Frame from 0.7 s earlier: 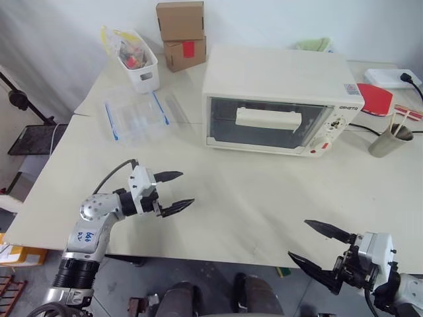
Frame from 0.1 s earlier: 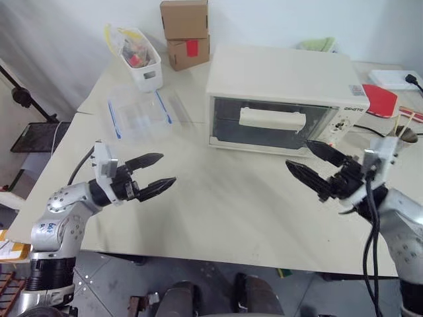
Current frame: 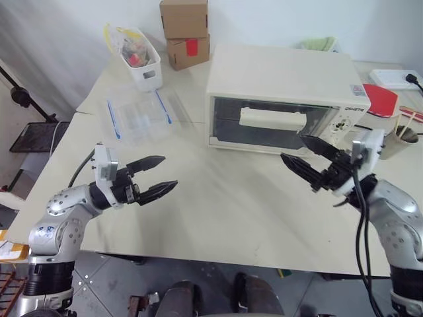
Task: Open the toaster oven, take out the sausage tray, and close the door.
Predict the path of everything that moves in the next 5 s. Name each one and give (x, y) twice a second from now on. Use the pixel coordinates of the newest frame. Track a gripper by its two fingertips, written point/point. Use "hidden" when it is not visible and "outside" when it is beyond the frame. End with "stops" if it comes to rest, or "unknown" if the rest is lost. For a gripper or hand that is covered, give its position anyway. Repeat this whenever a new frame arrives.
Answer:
glass oven door with white handle: (268, 125) (265, 136) (263, 147) (260, 154) (254, 167) (249, 177) (245, 177) (242, 176) (240, 176) stops
metal baking tray: hidden hidden (257, 111) (258, 110) (257, 111) (257, 111) (254, 111) (250, 110) (248, 110) (246, 114) (247, 125)
red sausage: hidden hidden (264, 110) (265, 110) (264, 110) (263, 110) (260, 110) (256, 109) (256, 109) (258, 113) (259, 125)
left gripper: (166, 158)/(178, 182) (175, 140)/(183, 154) (184, 121)/(188, 127) (206, 128)/(208, 131) (212, 151)/(213, 153) (215, 169)/(217, 173) (187, 160)/(202, 177) (185, 147)/(206, 170) (204, 127)/(223, 150) (206, 109)/(224, 131) (200, 115)/(217, 134)
right gripper: (299, 136)/(280, 154) (288, 148)/(270, 173) (276, 160)/(260, 192) (284, 158)/(265, 189) (297, 159)/(273, 189) (297, 149)/(270, 177) (273, 117)/(260, 136) (268, 113)/(265, 122) (263, 116)/(262, 119) (258, 121)/(258, 123) (259, 136)/(258, 139)

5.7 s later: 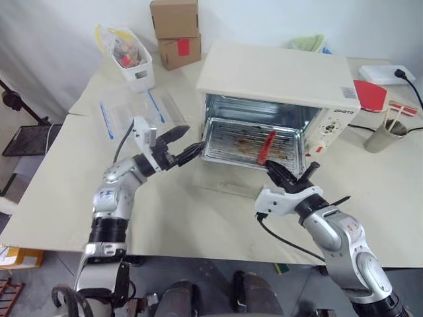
glass oven door with white handle: (245, 174) (246, 174) (246, 174) (246, 174) (246, 174) (245, 174) (245, 173) (262, 127) (265, 127) (270, 127) (274, 129)
metal baking tray: (253, 145) (244, 159) (228, 162) (225, 164) (190, 167) (156, 171) (130, 171) (128, 176) (180, 190) (226, 199) (251, 198)
red sausage: (266, 147) (257, 158) (240, 158) (239, 160) (206, 159) (173, 158) (146, 156) (143, 161) (210, 177) (269, 201) (291, 207)
left gripper: (190, 127)/(206, 141) (192, 160)/(192, 162) (199, 153)/(195, 159) (197, 158)/(196, 161) (165, 166)/(165, 169) (133, 174)/(134, 176) (110, 179)/(111, 182) (110, 186)/(111, 189) (158, 188)/(158, 191) (202, 189)/(200, 192) (230, 183)/(229, 185)
right gripper: (266, 160)/(266, 164) (260, 172)/(259, 175) (245, 172)/(245, 176) (245, 173)/(245, 176) (264, 183)/(264, 185) (284, 192)/(284, 195) (289, 193)/(289, 195) (309, 134)/(308, 137) (321, 178)/(310, 202) (336, 216)/(319, 247) (348, 224)/(326, 254)

